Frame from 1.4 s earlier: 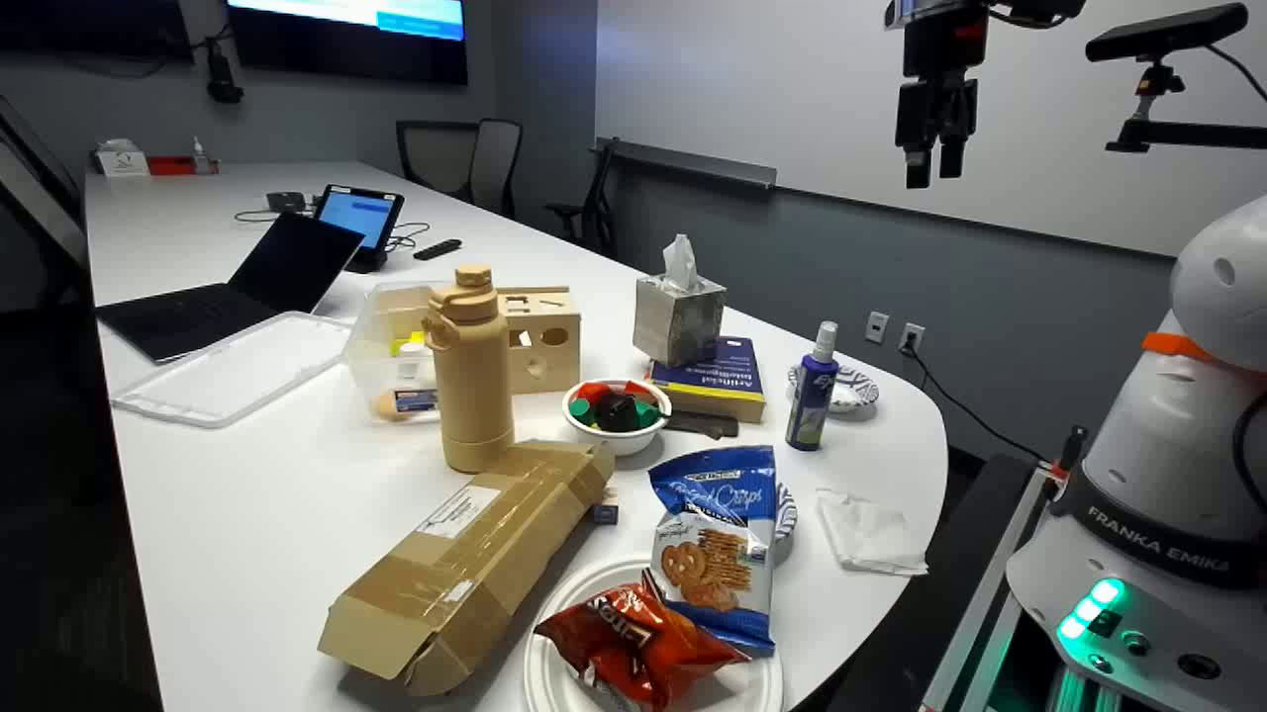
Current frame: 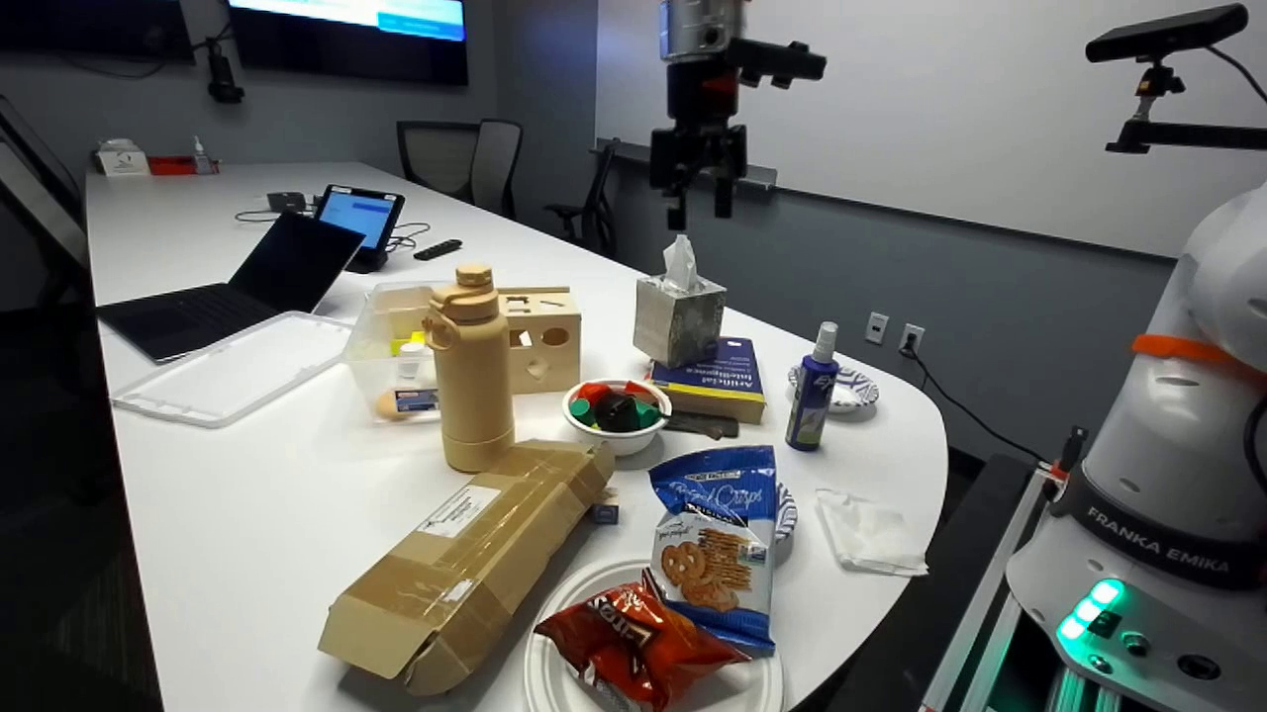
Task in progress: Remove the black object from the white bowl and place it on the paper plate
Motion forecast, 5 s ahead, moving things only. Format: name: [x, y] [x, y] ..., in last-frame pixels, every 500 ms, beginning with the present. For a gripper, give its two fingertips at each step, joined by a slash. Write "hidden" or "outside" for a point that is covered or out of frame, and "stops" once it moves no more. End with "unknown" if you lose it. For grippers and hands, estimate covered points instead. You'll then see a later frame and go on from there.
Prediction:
black object: [618, 411] [618, 411] [618, 411] [618, 411] [618, 411] [618, 411] [616, 411] [614, 406] [611, 400] [623, 378] [690, 321]
gripper: [721, 218]/[680, 231] [647, 306]/[601, 319] [637, 358]/[584, 367] [636, 393]/[577, 399] [640, 403]/[577, 409] [646, 406]/[581, 413] [650, 404]/[586, 411] [644, 409]/[595, 415] [627, 412]/[607, 415] [628, 380]/[609, 382] [689, 313]/[669, 314]

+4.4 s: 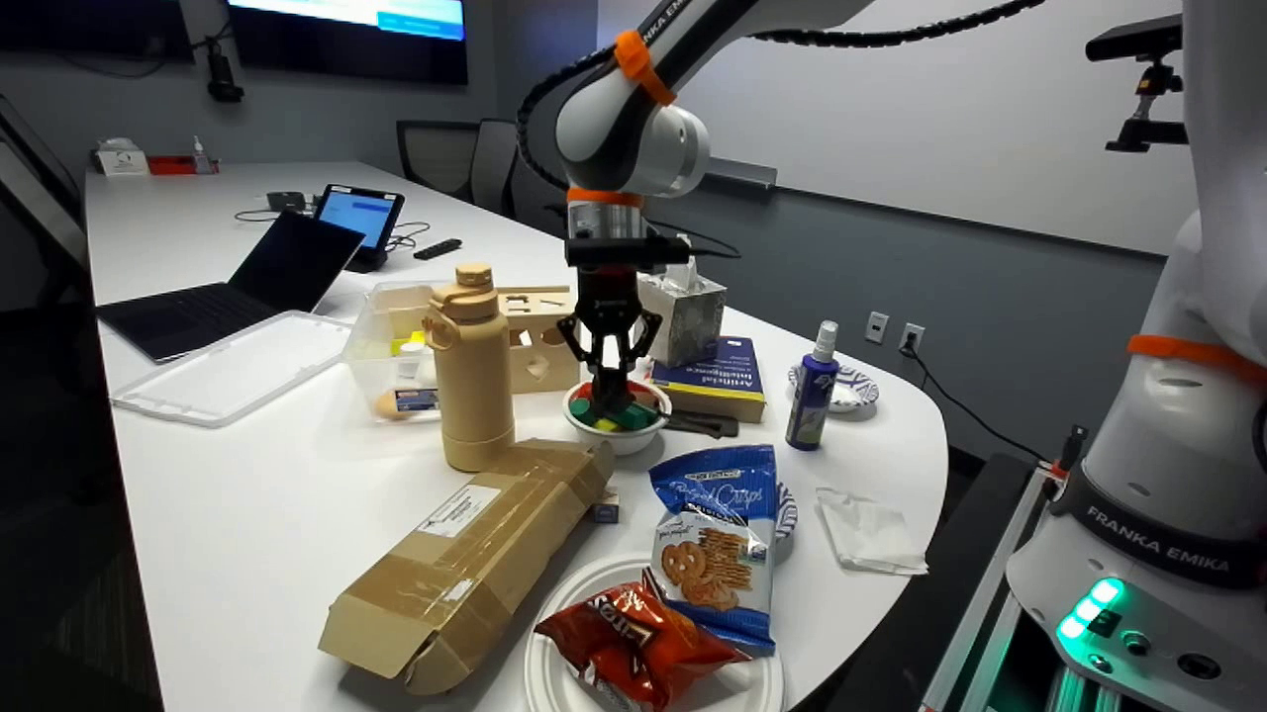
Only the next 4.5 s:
black object: [610, 390] [677, 332] [742, 280] [792, 267] [818, 290] [823, 316] [827, 342] [827, 361] [822, 372] [818, 382]
gripper: [624, 391]/[605, 392] [672, 326]/[652, 327] [753, 278]/[734, 276] [802, 265]/[785, 263] [824, 292]/[808, 291] [826, 326]/[812, 326] [835, 349]/[821, 349] [843, 353]/[813, 355] [841, 333]/[793, 336] [811, 285]/[752, 295]

